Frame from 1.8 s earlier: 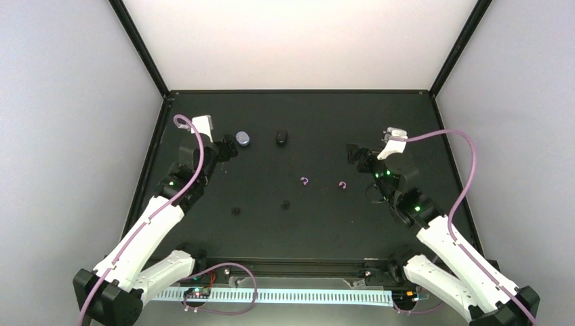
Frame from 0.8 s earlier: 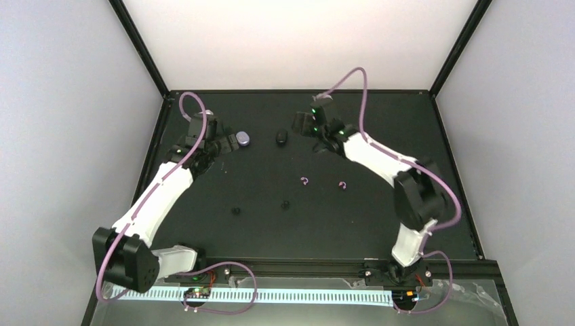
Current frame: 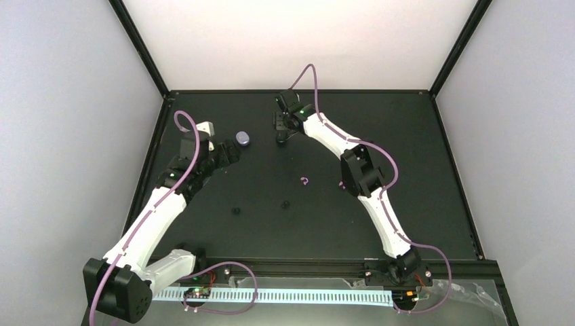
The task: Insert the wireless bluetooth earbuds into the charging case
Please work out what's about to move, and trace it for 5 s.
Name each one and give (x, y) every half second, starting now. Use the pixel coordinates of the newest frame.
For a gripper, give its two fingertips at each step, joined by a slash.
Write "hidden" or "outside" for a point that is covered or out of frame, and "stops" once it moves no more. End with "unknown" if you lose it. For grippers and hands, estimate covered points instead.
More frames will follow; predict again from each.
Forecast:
black charging case: (281, 138) (281, 138) (282, 138) (284, 138) (286, 139) (296, 129) (314, 149) (319, 166) (313, 172) (308, 174) (305, 174)
left gripper: (234, 144)/(240, 159) (234, 144)/(240, 159) (235, 144)/(240, 159) (235, 143)/(241, 159) (237, 143)/(242, 159) (235, 143)/(240, 159) (266, 156)/(269, 165) (276, 160)/(285, 172) (286, 164)/(294, 177) (299, 168)/(301, 178) (304, 170)/(303, 179)
right gripper: (276, 130)/(287, 129) (276, 134)/(287, 133) (277, 138)/(288, 137) (279, 139)/(289, 138) (282, 141)/(292, 139) (293, 135)/(297, 124) (311, 156)/(315, 144) (315, 171)/(320, 161) (310, 177)/(315, 168) (305, 179)/(312, 170) (303, 180)/(310, 170)

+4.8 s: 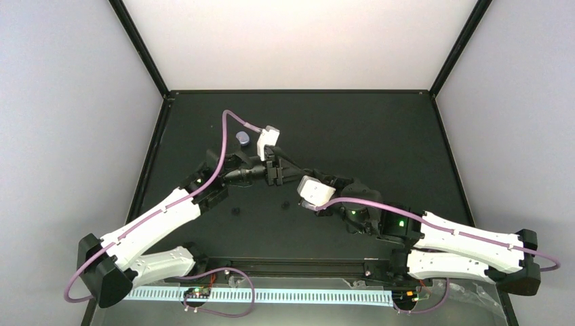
black charging case: (305, 175) (304, 174) (301, 173) (296, 178) (291, 183) (286, 188) stops
left gripper: (304, 169)/(304, 177) (305, 171)/(302, 180) (302, 169)/(301, 178) (298, 174)/(297, 184) (293, 179)/(293, 190) (289, 185)/(289, 195) (288, 187)/(288, 199) stops
right gripper: (304, 180)/(311, 170) (303, 179)/(310, 169) (300, 178)/(308, 168) (302, 185)/(309, 170) (303, 192)/(309, 171) (305, 200)/(310, 172) (301, 200)/(304, 176) (294, 198)/(295, 182) (291, 197)/(294, 179) (290, 196)/(295, 174) (293, 189)/(301, 169)

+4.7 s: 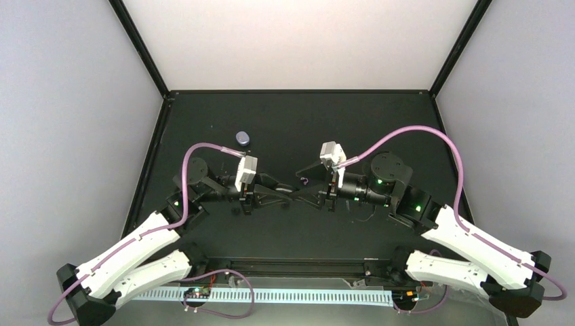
black charging case: (286, 190) (287, 192) (288, 192) (287, 190) (286, 187) (288, 185) (290, 184) (291, 183) (292, 189) (296, 183) (305, 194)
left gripper: (288, 187)/(290, 200) (289, 188)/(291, 200) (289, 189)/(291, 200) (289, 186)/(291, 198) (288, 183)/(290, 196) (289, 182)/(291, 194) (290, 181)/(293, 193) (291, 180)/(294, 192) (292, 185)/(294, 197) (297, 179)/(298, 190) (308, 191)/(306, 199)
right gripper: (290, 195)/(296, 174) (294, 186)/(304, 166) (297, 180)/(309, 161) (296, 187)/(306, 166) (296, 192)/(303, 169) (297, 187)/(306, 166) (298, 182)/(310, 162) (296, 177)/(311, 159) (298, 180)/(310, 161) (305, 183)/(318, 164) (318, 185)/(335, 173)

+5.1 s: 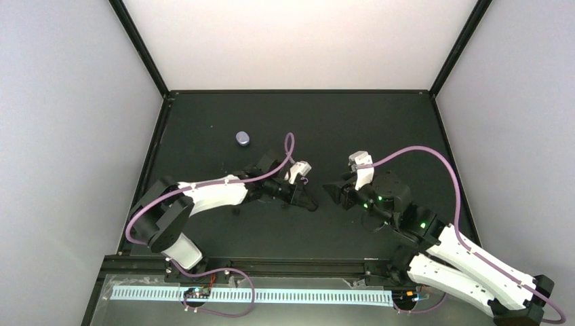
black charging case: (308, 203) (306, 195) (303, 189) (297, 187) (295, 186) stops
left gripper: (313, 200)/(309, 207) (311, 193)/(309, 200) (309, 187)/(308, 195) (301, 184)/(300, 195) (298, 183)/(297, 195) (298, 183)/(297, 195) (297, 181)/(297, 193) stops
right gripper: (323, 186)/(341, 176) (314, 201)/(331, 179) (306, 213)/(321, 181) (301, 205)/(311, 175) (298, 199)/(305, 173) (298, 196)/(303, 178) (298, 193)/(303, 177) (298, 190)/(303, 174) (297, 192)/(303, 171) (297, 197)/(304, 168) (296, 195)/(300, 173)

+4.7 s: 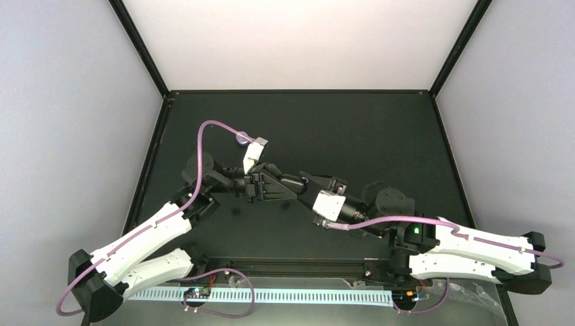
black charging case: (294, 184) (293, 183) (293, 181) (292, 181) (292, 180) (292, 180) (292, 181) (286, 183) (280, 186) stops
left gripper: (294, 182)/(296, 196) (293, 181)/(297, 195) (293, 180)/(297, 195) (292, 178)/(296, 193) (290, 177)/(295, 191) (290, 178)/(294, 191) (290, 178)/(294, 191) (287, 180)/(289, 192) (282, 183)/(284, 194) (281, 185)/(283, 197) (282, 185)/(283, 199)
right gripper: (296, 196)/(300, 172) (296, 193)/(299, 173) (296, 190)/(298, 174) (296, 190)/(298, 173) (296, 189)/(298, 173) (296, 189)/(298, 173) (296, 190)/(298, 174) (293, 191)/(302, 163) (289, 192)/(306, 150) (281, 200)/(297, 162) (281, 194)/(301, 160)

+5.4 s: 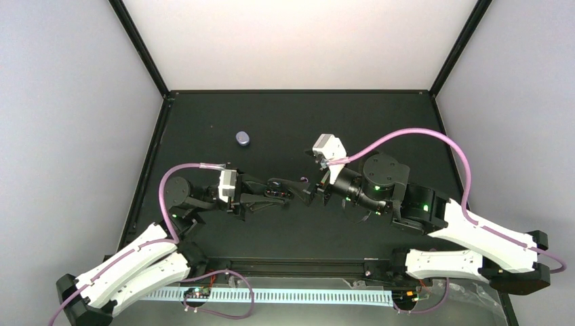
black charging case: (279, 190) (281, 188) (276, 193) (273, 199) (283, 202) (282, 201) (282, 199) (284, 202) (281, 198) (279, 195) (273, 198)
left gripper: (282, 187)/(284, 201) (283, 187)/(285, 198) (279, 190)/(280, 201) (277, 196)/(277, 207) (285, 200)/(285, 211) (284, 198)/(285, 210) (284, 196)/(286, 208) (285, 201)/(286, 212) (283, 198)/(285, 210) (280, 195)/(282, 206) (275, 198)/(277, 210)
right gripper: (278, 180)/(306, 152) (282, 185)/(304, 155) (311, 168)/(334, 155) (301, 191)/(320, 173) (288, 210)/(296, 175) (287, 208)/(297, 176) (287, 203)/(300, 172) (286, 193)/(302, 163) (290, 188)/(307, 161) (308, 169)/(331, 154) (292, 196)/(301, 180)

